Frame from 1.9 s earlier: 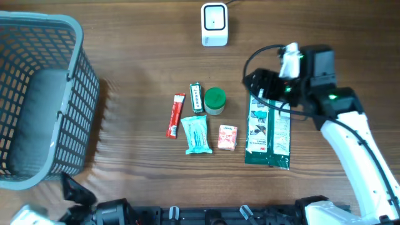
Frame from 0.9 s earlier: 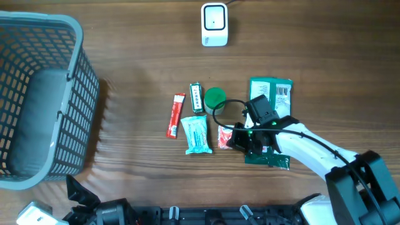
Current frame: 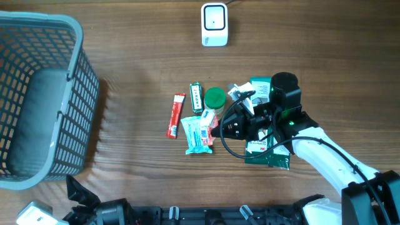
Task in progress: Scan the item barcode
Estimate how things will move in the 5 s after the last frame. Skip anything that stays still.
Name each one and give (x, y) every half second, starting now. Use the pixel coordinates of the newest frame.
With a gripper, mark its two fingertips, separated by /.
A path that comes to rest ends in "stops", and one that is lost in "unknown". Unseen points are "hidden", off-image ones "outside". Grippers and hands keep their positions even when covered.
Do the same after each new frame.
small pink tissue pack: (209, 127) (216, 80) (223, 33) hidden hidden hidden hidden hidden (392, 99) stops
robot's right gripper: (212, 133)/(212, 132) (213, 123)/(212, 121) (232, 29)/(234, 29) (219, 14)/(220, 14) (278, 19)/(279, 19) outside (300, 48)/(324, 63) (221, 85)/(250, 90) (202, 90)/(231, 91) (213, 111)/(228, 96) (209, 85)/(234, 105)

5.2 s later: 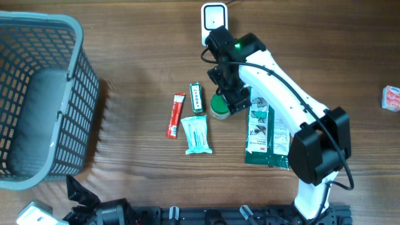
jar with green lid: (220, 106) (218, 107) (217, 99) (218, 98) (220, 99) (221, 105) (222, 105) (224, 107) (221, 119) (208, 74) hidden
robot's right gripper: (218, 85)/(233, 111) (212, 101)/(228, 110) (214, 93)/(240, 79) (210, 79)/(212, 108) (212, 91)/(227, 102) (208, 95)/(238, 96) (211, 100)/(239, 103) (216, 107)/(235, 109) (208, 119)/(228, 120) (197, 71)/(216, 71) (205, 8)/(224, 6)

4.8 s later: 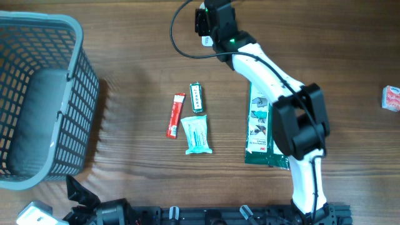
large green 3M gloves package: (269, 122) (269, 122) (269, 122) (269, 122) (269, 122) (269, 122) (283, 84) (288, 58) (256, 83) (225, 107) (200, 127)
light teal wipes packet: (196, 134) (196, 134) (196, 134) (196, 134) (196, 134) (196, 134) (196, 134) (195, 136) (190, 142) (184, 149) (180, 154)
red stick sachet: (176, 116) (176, 116) (176, 116) (176, 116) (176, 116) (176, 116) (176, 116) (174, 116) (168, 118) (161, 119) (156, 121)
small green and white gum pack: (196, 97) (196, 97) (196, 97) (196, 97) (196, 97) (196, 97) (196, 97) (194, 99) (184, 105) (174, 112) (166, 117)
robot's right gripper: (200, 12)/(220, 11) (205, 2)/(225, 0) (303, 20)/(323, 25) (373, 72)/(389, 89) (347, 19)/(372, 42) (266, 112)/(294, 123) (278, 116)/(279, 117) (303, 38)/(304, 38) (227, 89)/(228, 89) (191, 129)/(205, 115) (218, 109)/(241, 105)

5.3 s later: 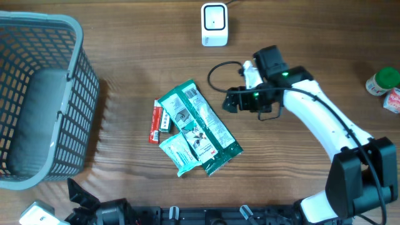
large green 3M gloves package: (200, 127) (200, 127) (200, 127) (205, 128) (214, 127) (220, 124) (220, 124) (222, 124) (221, 128) (217, 114) (213, 100)
robot's left gripper: (35, 213)/(70, 182) (132, 133)/(150, 117) (168, 126)/(189, 112) (177, 128)/(198, 113) (187, 115)/(195, 109) (188, 97)/(188, 97) (189, 115)/(209, 101) (197, 108)/(216, 95) (207, 109)/(211, 107) (219, 96)/(219, 96) (207, 80)/(207, 80)
robot's right gripper: (224, 107)/(246, 107) (229, 113)/(248, 120) (228, 111)/(247, 118) (228, 111)/(247, 119) (231, 117)/(251, 126) (234, 120)/(255, 129) (237, 120)/(260, 129) (240, 118)/(261, 129) (236, 131)/(236, 131) (237, 122)/(237, 122) (229, 111)/(246, 114)

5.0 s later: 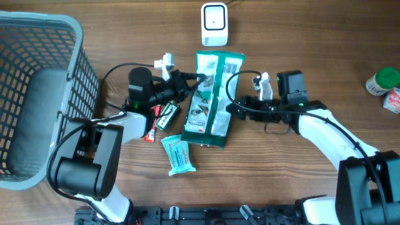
large green 3M gloves package: (213, 99) (235, 75) (283, 28) (283, 16) (267, 16) (248, 19) (288, 37) (366, 66) (351, 79) (344, 81) (344, 81)
robot's left gripper: (206, 78)/(206, 78) (205, 72)/(205, 72) (199, 62)/(206, 61) (187, 62)/(203, 63) (166, 60)/(191, 62) (147, 64)/(176, 62) (145, 64)/(175, 66) (119, 101)/(154, 121) (90, 104)/(133, 128) (57, 120)/(105, 129) (59, 121)/(106, 129)
robot's right gripper: (227, 109)/(243, 112) (225, 101)/(225, 100) (284, 48)/(284, 48) (284, 19)/(285, 19) (254, 16)/(254, 16) (243, 23)/(243, 23) outside (373, 67)/(373, 67) (289, 45)/(311, 59) (178, 155)/(201, 151) (178, 159)/(193, 156)

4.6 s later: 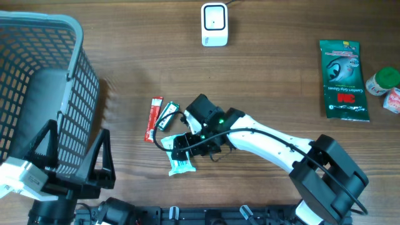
light teal wipes packet: (178, 154) (178, 154) (191, 154) (208, 132) (225, 110) (227, 77) (208, 38) (212, 25) (328, 56) (395, 108) (392, 131)
robot's left gripper: (57, 120)/(104, 129) (61, 122)/(108, 130) (66, 126)/(111, 132) (67, 127)/(111, 132) (64, 134)/(105, 132) (68, 141)/(109, 138) (51, 155)/(94, 143) (45, 160)/(88, 145) stops
robot's right gripper: (173, 157)/(196, 152) (178, 158)/(192, 156) (193, 155)/(194, 156) (190, 130)/(191, 131) (237, 107)/(237, 108) (235, 64)/(235, 65) (207, 32)/(207, 33) (204, 24)/(204, 25) (359, 41)/(359, 42) outside (324, 53)/(327, 77)

